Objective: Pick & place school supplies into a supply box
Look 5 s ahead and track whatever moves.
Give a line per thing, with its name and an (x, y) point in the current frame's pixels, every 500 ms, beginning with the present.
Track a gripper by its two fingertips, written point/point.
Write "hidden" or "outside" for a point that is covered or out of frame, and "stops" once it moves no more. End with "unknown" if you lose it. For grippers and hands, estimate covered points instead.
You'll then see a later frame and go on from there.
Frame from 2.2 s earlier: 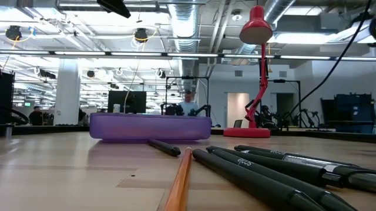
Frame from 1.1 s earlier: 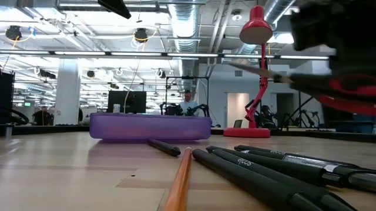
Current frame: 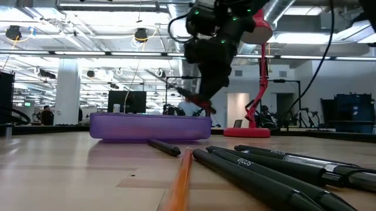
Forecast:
red-handled scissors: (187, 95) (180, 122) (177, 132) stops
robot's left gripper: outside outside outside (97, 27)/(94, 20) (100, 25)/(97, 17) stops
robot's right gripper: (201, 102)/(201, 103) (190, 101)/(190, 101) (187, 94)/(187, 94) (187, 64)/(189, 67) (159, 93)/(163, 95) (146, 90)/(151, 95) (142, 107)/(149, 110) (142, 111)/(147, 113) (143, 112)/(147, 113) (142, 111)/(147, 113) (142, 122)/(146, 124)

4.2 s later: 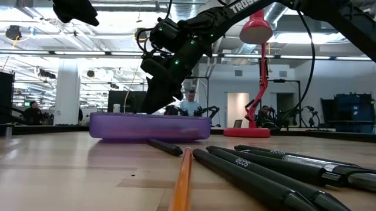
red-handled scissors: (177, 132) (178, 132) (179, 132) (186, 134) (190, 134) stops
purple supply box: (150, 127) (152, 127) (153, 127) (161, 130) (166, 130) stops
orange pencil: (183, 181) (183, 181) (183, 181) (183, 181) (183, 181) (183, 181) (183, 181) (183, 181) (183, 181) (188, 181) (198, 181)
black pen: (254, 182) (254, 182) (254, 182) (254, 182) (254, 182) (254, 182) (254, 182) (254, 182) (254, 182) (247, 182) (236, 181)
robot's left gripper: (98, 24)/(97, 17) (98, 24)/(97, 17) (97, 24)/(95, 17) (97, 25)/(95, 17) (97, 25)/(96, 18) (97, 25)/(96, 18) (97, 24)/(95, 18) (117, 41)/(108, 37) (142, 74)/(130, 73) (171, 105)/(160, 108) (174, 143)/(161, 149)
robot's right gripper: (142, 111)/(147, 113) (142, 111)/(147, 113) (141, 124)/(145, 125) (143, 118)/(144, 118) (150, 114)/(151, 114) (153, 117)/(155, 118) (173, 63)/(175, 69) (226, 38)/(226, 47) (291, 60)/(293, 67) (331, 56)/(335, 65) (339, 59)/(341, 67)

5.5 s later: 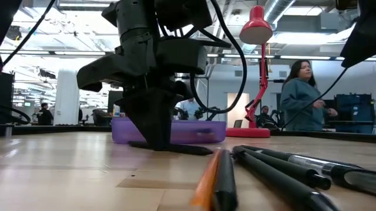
black pen: (170, 148) (141, 149) (133, 138) (158, 108) (167, 106) (167, 122) (166, 137) stops
black pen: (225, 180) (230, 180) (233, 180) stops
black pen: (280, 179) (271, 179) (266, 179) stops
robot's left gripper: (149, 158)/(143, 159) (128, 163)/(126, 164) (110, 122)/(109, 122) (169, 85)/(169, 85) (168, 105)/(168, 105) (167, 108)/(170, 105) (163, 81)/(161, 73) (136, 25)/(130, 15) (115, 5)/outside (112, 5)/outside (110, 6)/outside
robot's right gripper: (344, 58)/(345, 66) (347, 59)/(345, 67) (341, 63)/(338, 69) (334, 56)/(332, 63) (332, 49)/(330, 59) (330, 49)/(328, 59) (303, 38)/(305, 52) (265, 81)/(276, 100) (292, 121)/(303, 133) (296, 131)/(306, 140) (300, 161)/(310, 166)

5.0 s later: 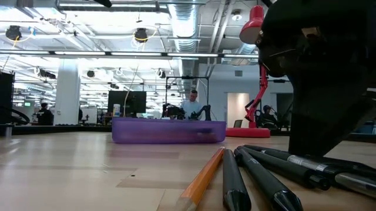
black pen: (308, 159) (314, 156) (315, 155) (310, 152) (277, 121) (228, 81) (194, 66) (184, 87) (175, 112) (172, 129) (172, 129)
robot's left gripper: (110, 6)/outside (110, 6)/outside (111, 7)/outside (111, 7)/outside (111, 6)/outside (111, 6)/outside (112, 6)/outside (115, 2)/outside outside outside (126, 2)/outside
robot's right gripper: (300, 161)/(310, 166) (291, 166)/(298, 166) (287, 166)/(292, 165) (287, 163)/(288, 163) (270, 123)/(270, 123) (216, 38)/(216, 38) (184, 78)/(184, 78) (171, 96)/(171, 96) (174, 99)/(175, 102) (177, 87)/(178, 95) (212, 38)/(212, 46)

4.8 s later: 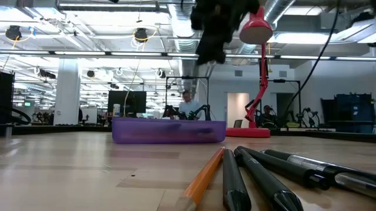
orange pencil: (202, 181) (202, 181) (202, 181) (202, 181) (202, 181) (202, 181) (202, 181) (208, 175) (216, 169) (223, 162) (207, 158)
black pen: (233, 180) (233, 180) (233, 180) (233, 180) (233, 180) (233, 180) (233, 180) (251, 177) (273, 172) (295, 168) (300, 167)
black pen: (266, 179) (266, 179) (266, 179) (266, 179) (266, 179) (266, 179) (266, 179) (275, 174) (287, 169) (300, 163) (302, 162)
black pen: (284, 168) (284, 168) (284, 168) (284, 168) (284, 168) (284, 168) (284, 168) (287, 165) (292, 162) (296, 159) (297, 158)
clear and black gel pen: (324, 171) (324, 171) (324, 171) (324, 171) (324, 171) (324, 171) (324, 171) (326, 168) (329, 164) (332, 161) (333, 160)
robot's left gripper: (118, 1)/outside (143, 9)/(133, 1) (152, 56)/(127, 56) (199, 66)/(171, 72) (224, 121)/(191, 133) (227, 138)/(195, 151) (233, 135)/(200, 147) (226, 157)/(199, 166) (191, 170)/(187, 171) (148, 171)/(145, 171) (121, 167)/(119, 167)
robot's right gripper: (197, 56)/(198, 64) (240, 31)/(241, 40) (287, 0)/(294, 11) (363, 11)/(374, 20) outside outside outside outside outside outside outside

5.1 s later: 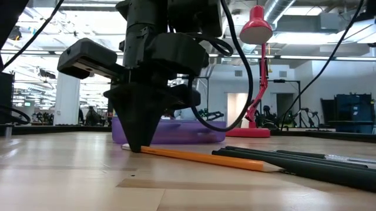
orange pencil: (203, 158) (203, 158) (203, 158) (199, 154) (196, 149) (202, 80) (198, 71) (190, 98) (184, 118) (179, 134) (179, 134)
black pen: (300, 167) (300, 167) (300, 167) (304, 164) (308, 160) stops
black pen: (302, 162) (302, 162) (302, 162) (306, 160) (310, 157) stops
black pen: (297, 158) (297, 158) (297, 158) (301, 156) (305, 154) stops
clear and black gel pen: (333, 160) (333, 160) (333, 160) (338, 158) (343, 155) stops
robot's left gripper: (125, 168)/(122, 168) (146, 162)/(130, 163) (160, 157)/(143, 160) (134, 169)/(133, 169) (144, 144)/(143, 144) (139, 86)/(139, 86) (177, 73)/(177, 73) (148, 107)/(148, 107) (144, 116)/(144, 115) (153, 115)/(149, 111) (171, 52)/(169, 46)
robot's right gripper: (375, 17)/outside (375, 22)/outside outside outside outside outside outside outside outside outside (346, 38)/(349, 39)

